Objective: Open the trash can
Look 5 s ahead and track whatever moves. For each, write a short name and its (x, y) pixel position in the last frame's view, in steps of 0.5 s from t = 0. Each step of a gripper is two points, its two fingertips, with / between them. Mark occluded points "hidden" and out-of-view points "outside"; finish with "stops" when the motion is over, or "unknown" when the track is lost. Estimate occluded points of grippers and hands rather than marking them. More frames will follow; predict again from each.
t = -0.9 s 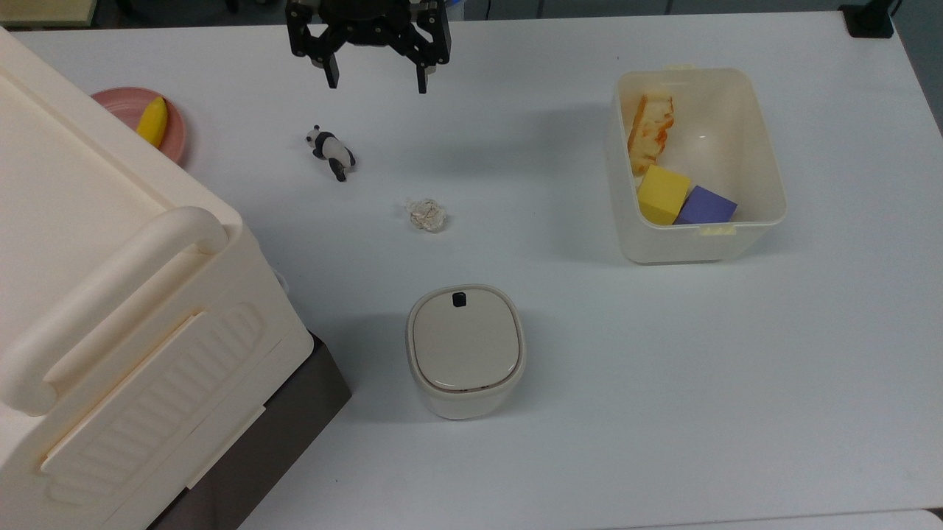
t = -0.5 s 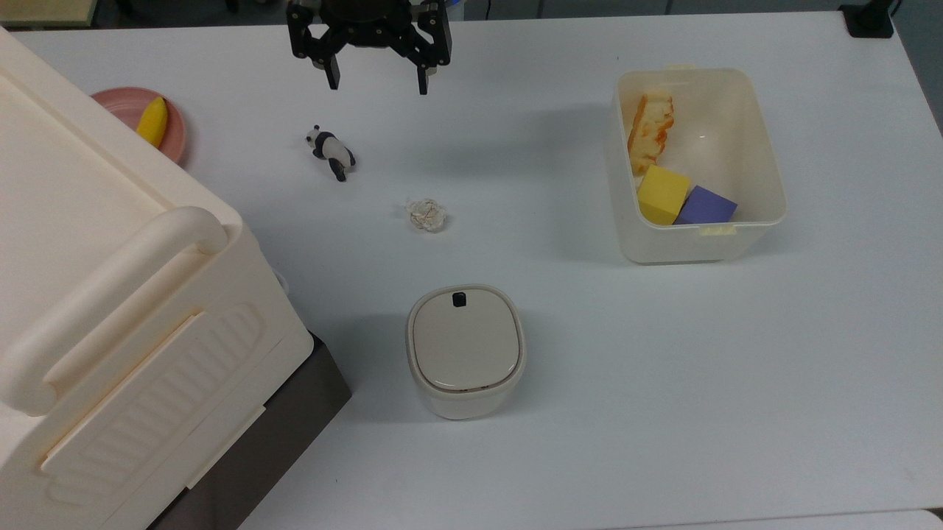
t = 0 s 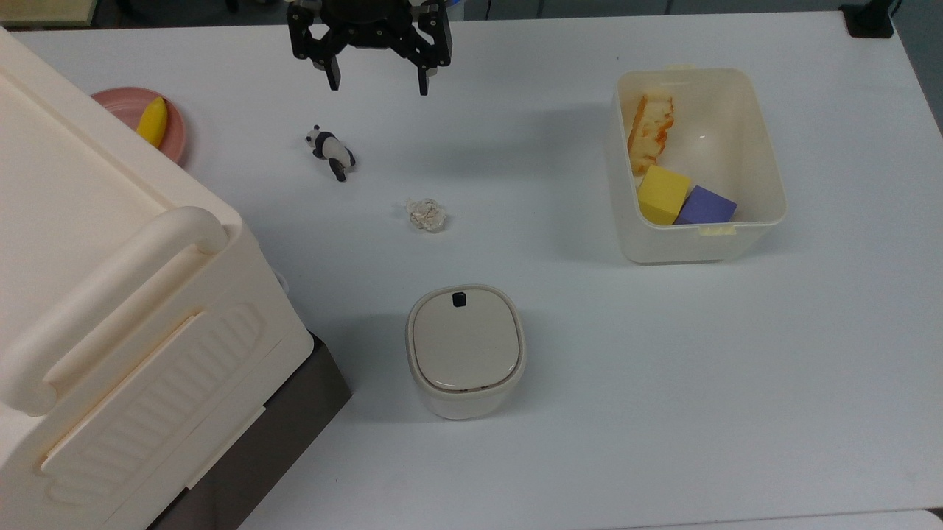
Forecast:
gripper: (340, 85)/(421, 89) (348, 91)/(417, 94) (389, 98)/(392, 98) (399, 133)/(400, 133) (427, 226)/(428, 226) (459, 280)/(460, 280) (471, 298)/(472, 298) (469, 299)/(470, 299) (464, 303)/(465, 303) (463, 303)/(464, 303) (413, 245)/(437, 242)

